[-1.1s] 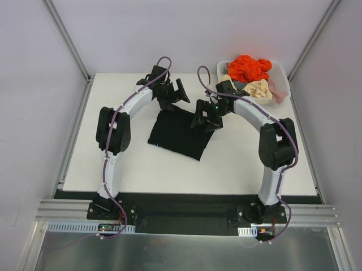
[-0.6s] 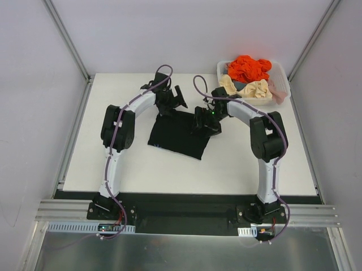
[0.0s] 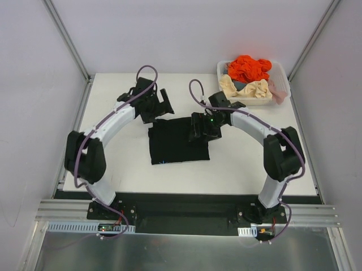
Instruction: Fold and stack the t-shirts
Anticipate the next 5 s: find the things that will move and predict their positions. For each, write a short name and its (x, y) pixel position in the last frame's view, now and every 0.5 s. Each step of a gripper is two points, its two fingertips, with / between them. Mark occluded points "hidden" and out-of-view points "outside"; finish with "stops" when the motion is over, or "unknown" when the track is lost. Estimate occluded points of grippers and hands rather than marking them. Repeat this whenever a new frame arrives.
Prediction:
folded black t-shirt: (179, 140) (179, 140) (179, 140) (179, 139) (166, 130) (136, 107) (119, 95) (115, 93) stops
robot's left gripper: (157, 120)/(173, 112) (143, 141)/(160, 134) (147, 146)/(160, 141) (158, 142)/(158, 141) (142, 128)/(142, 128) (114, 104)/(114, 104) (99, 92)/(99, 92) (89, 91)/(99, 87) (105, 79)/(121, 72) (138, 99)/(157, 93) (130, 141)/(149, 134)
robot's right gripper: (190, 140)/(205, 141) (201, 143)/(217, 143) (206, 147)/(222, 147) (207, 150)/(224, 149) (206, 146)/(224, 145) (208, 140)/(225, 140) (211, 139)/(229, 139) (213, 141)/(230, 141) (216, 145)/(233, 144) (225, 145)/(244, 146) (230, 144)/(248, 146)

